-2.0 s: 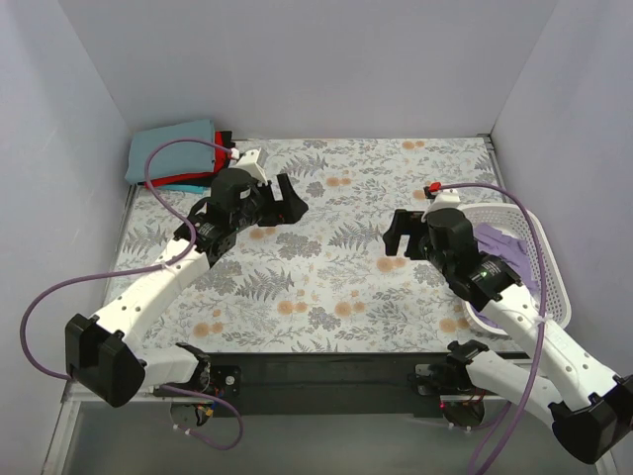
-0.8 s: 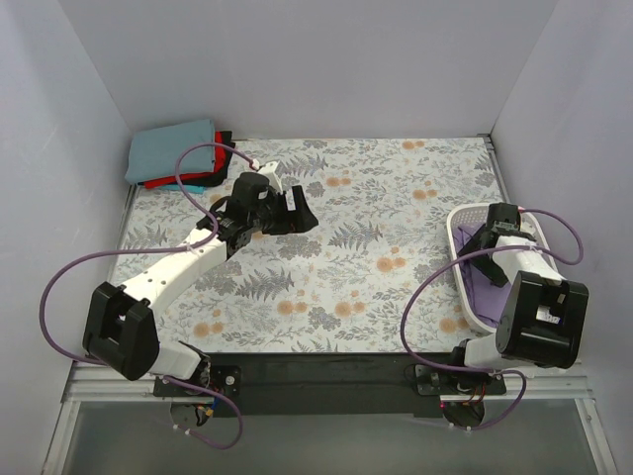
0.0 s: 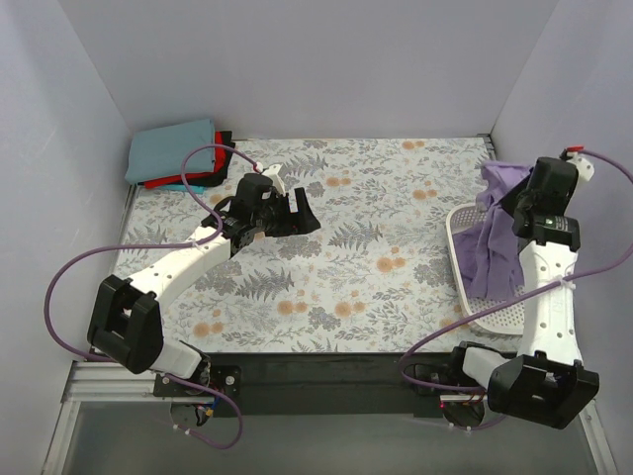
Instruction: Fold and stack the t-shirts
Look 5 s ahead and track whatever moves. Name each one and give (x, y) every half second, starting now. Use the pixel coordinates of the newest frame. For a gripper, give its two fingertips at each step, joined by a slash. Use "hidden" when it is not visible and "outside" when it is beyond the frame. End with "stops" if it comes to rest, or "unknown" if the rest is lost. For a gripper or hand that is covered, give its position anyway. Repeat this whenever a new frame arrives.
purple t-shirt: (497, 240) (445, 158) (331, 187) (328, 231) (328, 246) (328, 243) (328, 242) (329, 242) (330, 235) (336, 226) (326, 234)
robot's left gripper: (295, 228)/(320, 225) (289, 227)/(315, 224) (271, 230)/(295, 223) (255, 280)/(271, 272) (249, 297)/(261, 288) (237, 270)/(242, 265) (235, 269)/(249, 255) (233, 290)/(247, 277) (242, 268)/(244, 267) (233, 236)/(239, 232) (233, 253)/(247, 244)
robot's right gripper: (511, 198)/(511, 198) (438, 54)/(438, 54) (381, 103)/(383, 103) (394, 213)/(417, 218) (350, 249)/(371, 247) (302, 209)/(322, 202) (290, 217)/(308, 211) (302, 213)/(302, 213) (328, 151)/(328, 151) (399, 134)/(399, 134) (418, 152)/(418, 152)

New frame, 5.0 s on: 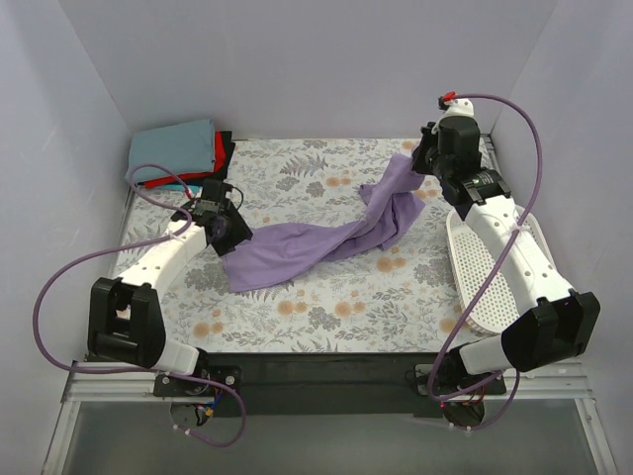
purple t-shirt: (326, 234) (326, 237) (326, 237) (331, 232) (347, 197) (333, 202) (308, 215) (305, 93) (317, 138) (321, 197) (319, 208)
robot's left gripper: (234, 248)/(248, 239) (223, 290)/(233, 281) (227, 294)/(236, 285) (231, 283)/(232, 282) (204, 182)/(205, 180) (150, 134)/(151, 132) (187, 95)/(188, 93) (185, 56)/(186, 55) (167, 68)/(168, 66) (212, 202)/(212, 201) (207, 258)/(207, 256)
robot's right gripper: (415, 152)/(415, 152) (413, 163)/(413, 163) (408, 166)/(408, 166) (406, 165)/(406, 165) (433, 130)/(433, 130) (543, 97)/(543, 97) (439, 66)/(439, 66) (425, 30)/(425, 30) (447, 47)/(447, 47) (415, 220)/(415, 220) (379, 294)/(379, 294)

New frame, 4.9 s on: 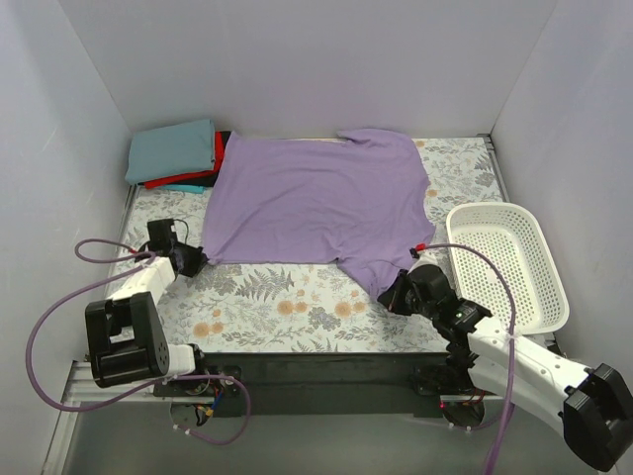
purple t-shirt: (320, 205) (317, 215) (312, 217) (311, 214) (311, 208) (311, 204) (311, 201) stops
robot's left gripper: (205, 261)/(206, 259) (187, 267)/(187, 265) (178, 268)/(179, 266) (187, 239)/(187, 237) (192, 228)/(193, 226) (194, 216)/(194, 215) (195, 215)/(196, 214) (196, 217)/(196, 215) (194, 214)/(196, 209) (195, 220)/(197, 213) (197, 226)/(199, 219)
robot's right gripper: (380, 297)/(380, 297) (397, 308)/(397, 308) (407, 309)/(407, 309) (398, 266)/(398, 266) (402, 232)/(402, 232) (406, 210)/(406, 210) (406, 203)/(406, 203) (399, 196)/(399, 196) (399, 194)/(399, 194) (394, 189)/(394, 189) (391, 191)/(391, 191)

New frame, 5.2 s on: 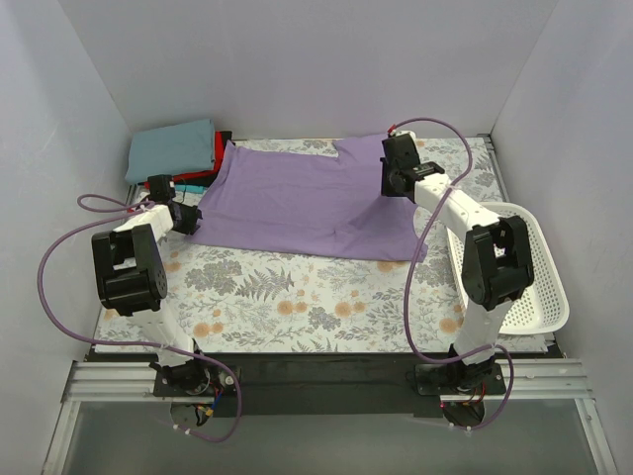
purple t-shirt: (312, 199) (312, 199) (312, 199) (312, 199) (312, 199) (311, 199) (310, 201) (310, 227) (310, 239) stops
robot's left gripper: (197, 226)/(199, 219) (198, 226)/(200, 219) (196, 231)/(198, 224) (191, 240)/(194, 234) (193, 244)/(195, 237) (188, 245)/(190, 241) (182, 245)/(182, 243) (171, 269)/(172, 268) (175, 265)/(182, 249) (292, 219)/(305, 213) (338, 240)/(351, 237)
robot's right gripper: (391, 189)/(391, 189) (390, 182)/(390, 182) (395, 210)/(413, 211) (414, 247)/(429, 251) (410, 252)/(424, 255) (413, 253)/(420, 254) (420, 244)/(420, 244) (425, 272)/(425, 272) (415, 275)/(430, 280) (398, 223)/(416, 227) (387, 227)/(405, 229)

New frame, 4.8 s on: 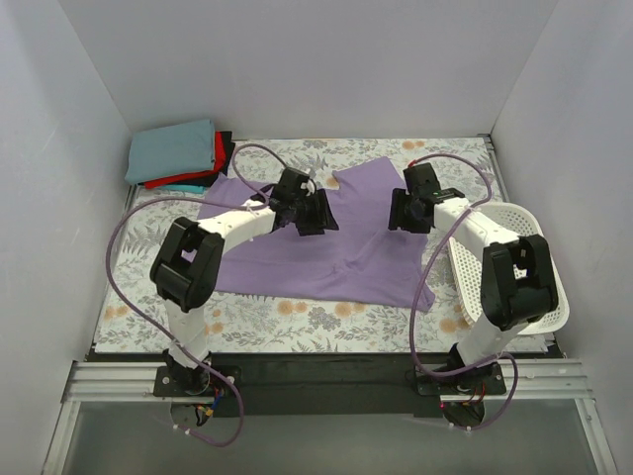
robot's left gripper: (324, 232)/(338, 228) (349, 246)/(362, 244) (366, 253)/(377, 253) (372, 270)/(379, 271) (369, 287)/(378, 292) (359, 286)/(369, 291) (354, 255)/(366, 257) (358, 266)/(369, 268) (364, 267)/(374, 270) (367, 275)/(376, 278) (372, 289)/(381, 295)
robot's right gripper: (392, 227)/(410, 230) (387, 224)/(405, 226) (391, 223)/(410, 226) (396, 228)/(414, 231) (399, 234)/(418, 237) (398, 251)/(414, 253) (397, 255)/(411, 257) (398, 258)/(412, 260) (398, 258)/(412, 260) (399, 258)/(414, 260) (402, 255)/(417, 258)

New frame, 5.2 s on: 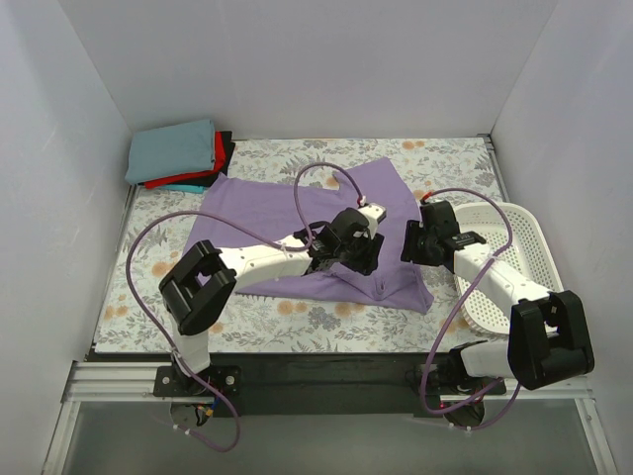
robot's left gripper: (364, 259)/(376, 266) (366, 265)/(377, 271) (369, 268)/(377, 273) (371, 272)/(376, 276) (369, 270)/(371, 271) (367, 270)/(369, 271) (367, 270)/(368, 271) (366, 269)/(367, 270) (354, 252)/(356, 252) (350, 227)/(352, 227) (347, 229)/(349, 229)
robot's right gripper: (403, 256)/(417, 258) (403, 257)/(417, 259) (403, 259)/(418, 261) (403, 259)/(418, 261) (399, 258)/(413, 260) (392, 265)/(403, 264) (389, 266)/(397, 266) (395, 266)/(395, 266) (396, 234)/(396, 234) (396, 215)/(396, 215) (401, 210)/(401, 210)

